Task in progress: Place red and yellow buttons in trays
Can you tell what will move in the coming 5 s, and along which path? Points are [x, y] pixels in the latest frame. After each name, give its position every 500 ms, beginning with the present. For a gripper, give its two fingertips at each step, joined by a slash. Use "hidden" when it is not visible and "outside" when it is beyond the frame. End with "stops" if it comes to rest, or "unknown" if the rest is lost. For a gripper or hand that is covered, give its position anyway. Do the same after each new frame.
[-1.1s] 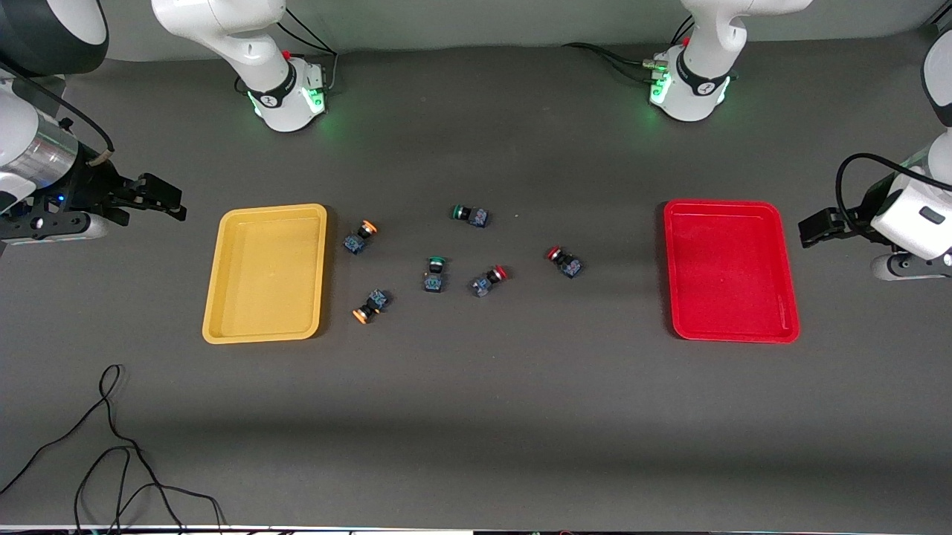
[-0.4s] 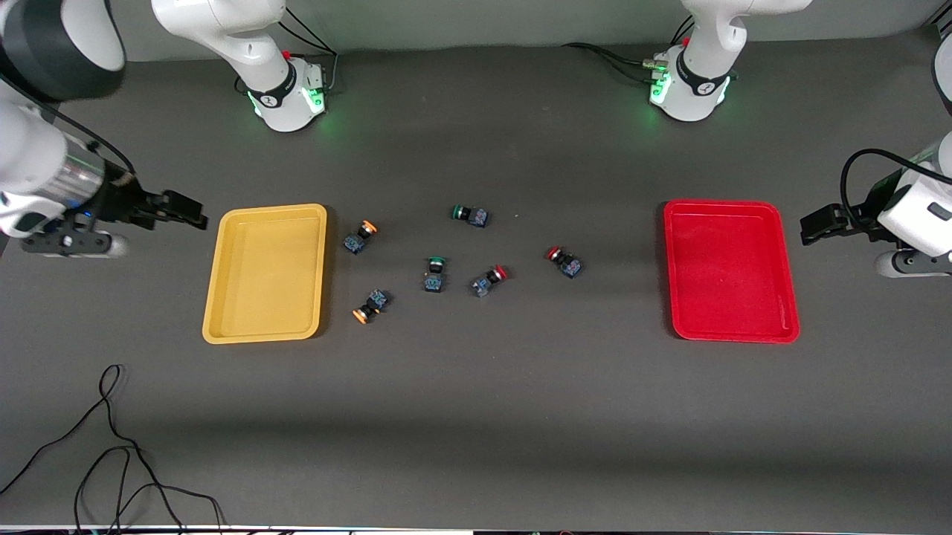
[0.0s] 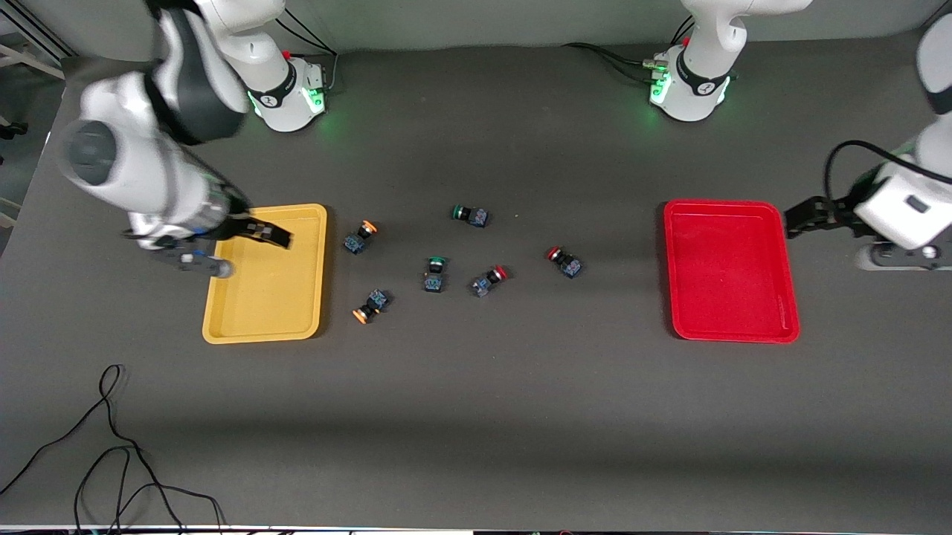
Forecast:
yellow-capped push button: [360, 236] [360, 236] [360, 236] [360, 236] [354, 238] [293, 245] [262, 254] [275, 259] hidden [275, 259] [275, 259]
red-capped push button: [488, 279] [488, 279] [488, 279] hidden hidden hidden hidden hidden hidden hidden [707, 248]
robot's left gripper: [790, 234]/[851, 232] [655, 250]/[711, 243] [524, 283]/[568, 274] [474, 278]/[512, 281] [470, 281]/[504, 290] [494, 296]/[507, 298] [609, 302]/[625, 303] [680, 266]/[694, 267] [697, 250]/[710, 252] [686, 249]/[715, 252] [599, 259]/[642, 253]
robot's right gripper: [246, 232]/[287, 244] [330, 227]/[364, 242] [339, 234]/[370, 250] [342, 236]/[369, 251] [345, 244]/[358, 253] [273, 248]/[287, 257] [255, 256]/[272, 265] [254, 266]/[287, 282] [342, 281]/[375, 301] [354, 292]/[385, 313] [360, 294]/[384, 310]

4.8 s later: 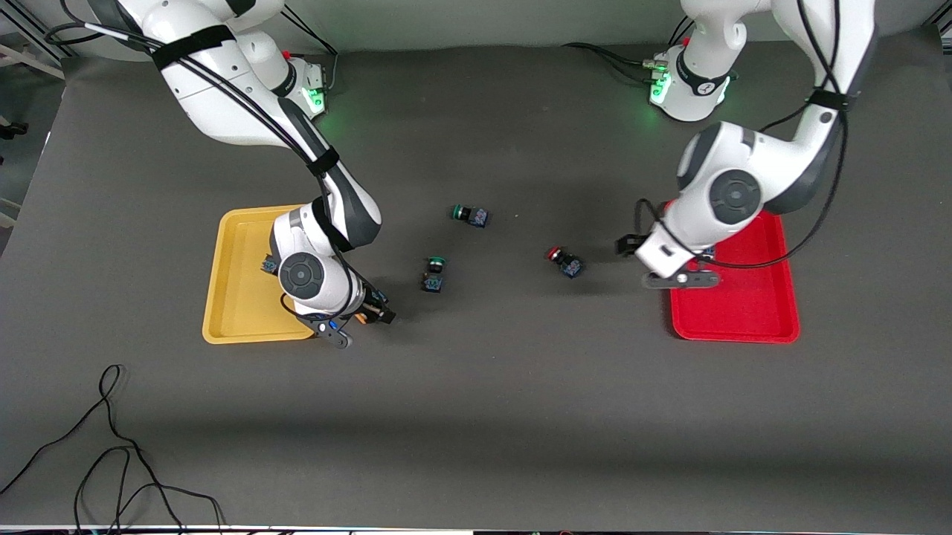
yellow-capped push button: [370, 306] [367, 306] [326, 304] [288, 299] stops
red-capped push button: [564, 262] [564, 262] [564, 262] [562, 263] [570, 266] [693, 273] [737, 277] stops
robot's left gripper: [629, 254]/[671, 253] [553, 267]/[590, 251] [545, 270]/[578, 254] [550, 272]/[577, 259] [560, 273]/[575, 265] [683, 273]/[703, 268] [736, 283]/[754, 279] [735, 285]/[774, 278] [759, 258]/[811, 250] [777, 239]/[837, 230] [778, 244]/[838, 235]
robot's right gripper: [357, 293]/[386, 313] [365, 298]/[379, 308] [320, 296]/[336, 305] [264, 291]/[280, 298] [257, 291]/[287, 306] [208, 277]/[246, 293] [124, 214]/[173, 217] [118, 210]/[172, 213] [117, 214]/[172, 214] [110, 215]/[165, 215] [100, 215]/[155, 215]

